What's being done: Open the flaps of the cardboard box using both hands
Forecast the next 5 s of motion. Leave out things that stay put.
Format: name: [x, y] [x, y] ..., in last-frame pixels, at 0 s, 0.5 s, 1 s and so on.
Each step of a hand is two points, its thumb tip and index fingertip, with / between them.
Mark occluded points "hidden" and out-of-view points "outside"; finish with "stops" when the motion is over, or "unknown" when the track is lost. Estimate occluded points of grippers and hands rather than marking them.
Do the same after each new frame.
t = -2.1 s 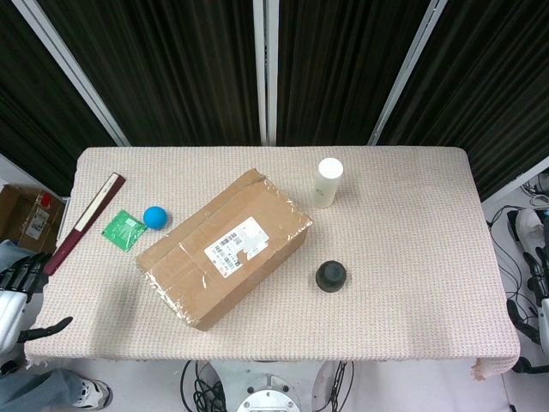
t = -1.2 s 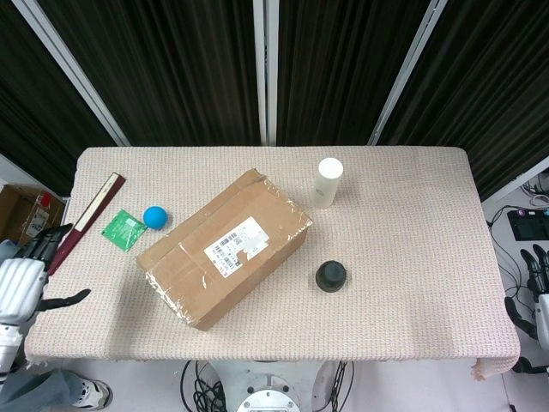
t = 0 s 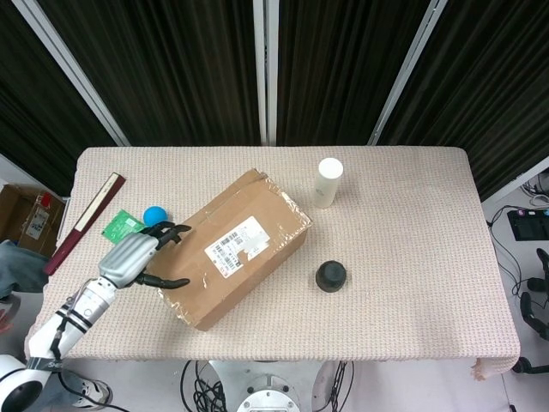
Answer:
cardboard box: [225, 249] [228, 247] [230, 253] [242, 268] [240, 268] [240, 268] [240, 268] [236, 264] [232, 260] stops
left robot hand: [190, 281]/[191, 227] [205, 304]/[216, 234] [208, 332]/[226, 289] [203, 335]/[226, 299] [192, 300]/[195, 232] [200, 289]/[195, 223] [212, 292]/[210, 227] [205, 281]/[211, 224] [179, 246]/[183, 193] [153, 216]/[144, 163] [136, 204]/[108, 149]
right robot hand: [525, 293]/[539, 249] [523, 292]/[539, 247] [521, 292]/[536, 247] [518, 290]/[534, 246] [514, 282]/[527, 238] [522, 268]/[538, 224] [527, 267]/[546, 226] [527, 268]/[546, 227] [523, 267]/[540, 225] [517, 267]/[531, 221] [512, 268]/[522, 217]

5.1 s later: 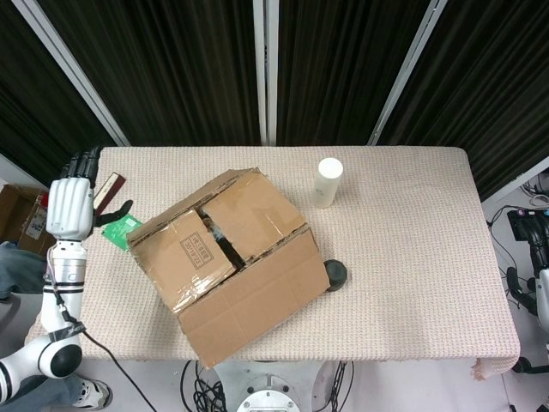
left robot hand: [132, 202]/[101, 147] [208, 251]/[220, 206] [237, 243]/[246, 226] [223, 233]/[241, 224] [200, 223]/[223, 212] [173, 214]/[198, 200] [134, 213]/[159, 196] [96, 223]/[120, 204] [81, 252]/[83, 212] [74, 280]/[58, 221] [54, 295]/[28, 232]
right robot hand: [510, 268]/[520, 216] [517, 270]/[532, 220] [530, 271]/[547, 227] [525, 269]/[545, 224] [519, 266]/[537, 220] [509, 262]/[525, 216] [494, 260]/[507, 213] [494, 261]/[507, 213] [470, 258]/[475, 210] [387, 246]/[364, 203] [284, 244]/[256, 215]

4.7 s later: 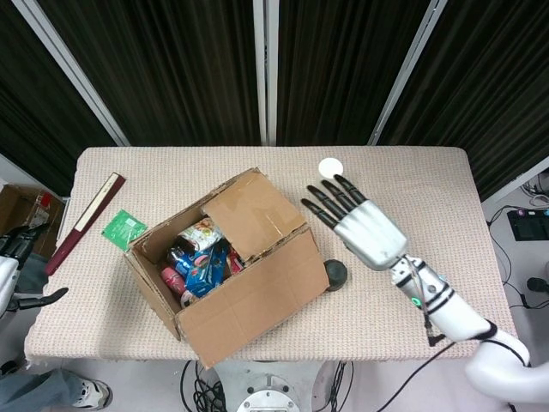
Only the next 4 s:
cardboard box: [229, 264] [229, 264] [229, 264] [229, 264] [231, 263] [234, 262] [239, 257] [244, 252] [247, 251]
left robot hand: [68, 289]/[49, 225] [48, 297]/[20, 235] [42, 297]/[12, 236] [37, 298]/[8, 242] [39, 299]/[10, 238] [45, 298]/[17, 236] [55, 296]/[29, 234] [62, 295]/[38, 232] [63, 294]/[39, 232]
right robot hand: [341, 240]/[302, 200] [256, 250]/[237, 222] [214, 279]/[219, 229] [209, 280]/[216, 236] [213, 277]/[219, 234] [247, 237]/[235, 207] [296, 211]/[273, 178] [338, 195]/[310, 152] [357, 189]/[329, 139]

